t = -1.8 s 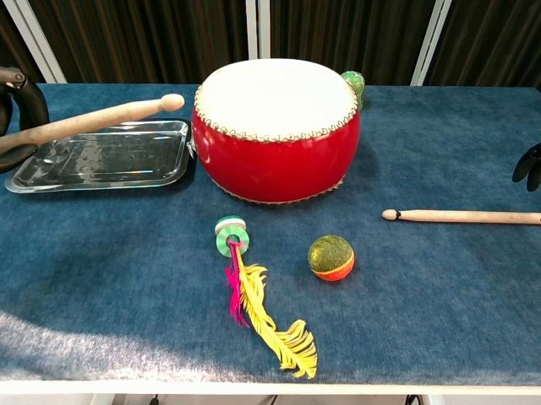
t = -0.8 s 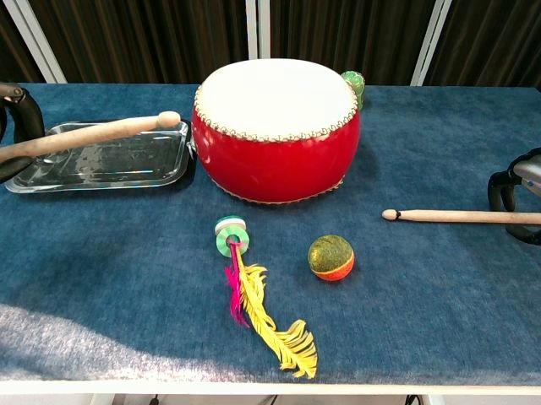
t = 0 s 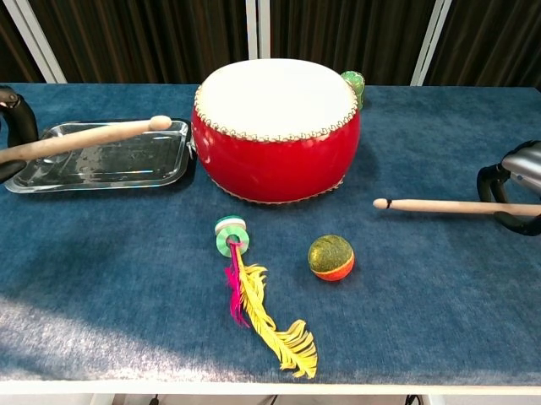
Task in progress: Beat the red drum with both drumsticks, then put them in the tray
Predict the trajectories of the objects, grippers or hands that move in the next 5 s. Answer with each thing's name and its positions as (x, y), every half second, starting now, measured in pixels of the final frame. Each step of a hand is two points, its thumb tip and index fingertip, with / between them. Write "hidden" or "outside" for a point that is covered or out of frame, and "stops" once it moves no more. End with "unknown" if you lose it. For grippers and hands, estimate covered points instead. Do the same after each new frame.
plain wooden drumstick: (77, 140) (80, 83) (89, 50) (128, 72) (121, 38) (144, 69) (153, 82) (143, 66) (102, 55) (77, 78) (85, 131)
wooden drumstick with black band: (465, 207) (482, 67) (413, 33) (363, 6) (370, 43) (308, 11) (330, 0) (364, 19) hidden hidden hidden
left robot hand: (25, 164)/(30, 146) (34, 98)/(37, 81) (51, 62)/(51, 45) (104, 79)/(97, 63) (101, 47)/(96, 29) (124, 76)/(117, 60) (132, 89)/(126, 72) (122, 75)/(116, 57) (70, 68)/(63, 48) (46, 91)/(38, 71) (65, 132)/(62, 115)
right robot hand: (495, 215)/(486, 202) outside (441, 19)/(435, 3) outside (415, 40)/(404, 28) outside outside (417, 17)/(406, 7) outside outside outside

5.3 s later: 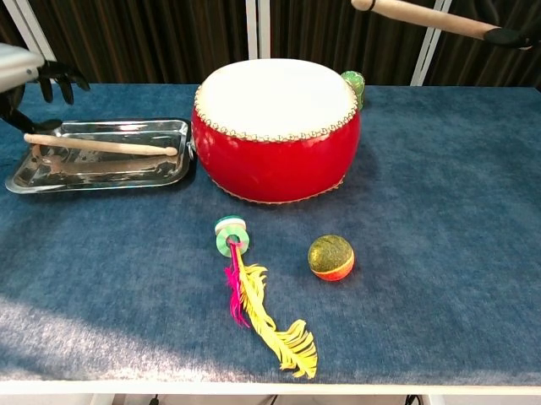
wooden drumstick with black band: (440, 21) (367, 23) (302, 18) (276, 20) (260, 24) (248, 25) (243, 28) (242, 28) (240, 25) (200, 6) (75, 64)
left robot hand: (61, 123)/(69, 102) (103, 64)/(110, 36) (184, 31)/(173, 4) (212, 35)/(193, 3) (220, 33)/(196, 2) (227, 33)/(201, 3) (227, 30)/(204, 7) (226, 25)/(209, 12) (223, 14)/(211, 10) (162, 3)/(150, 0) (39, 59)/(36, 51)
right robot hand: (485, 35)/(490, 20) (418, 27)/(419, 12) (346, 23)/(352, 7) (320, 26)/(327, 9) (303, 32)/(312, 15) (292, 35)/(301, 17) (287, 36)/(297, 18) (287, 37)/(296, 18) (301, 45)/(299, 14) (348, 30)/(348, 0) (450, 31)/(448, 0)

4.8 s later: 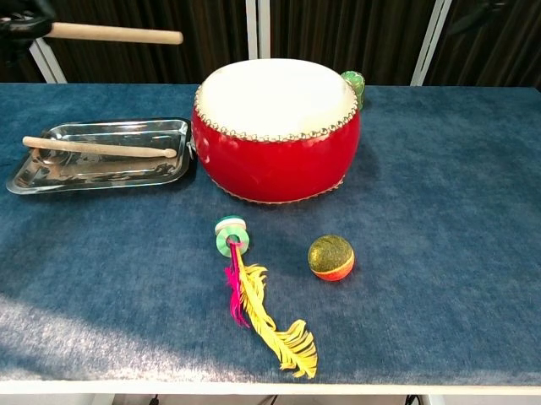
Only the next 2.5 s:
wooden drumstick with black band: (90, 32) (54, 111) (83, 134) (79, 162) (78, 172) (79, 162)
left robot hand: (50, 28)/(46, 19) (23, 105)/(21, 99) (58, 132)/(57, 123) outside outside outside

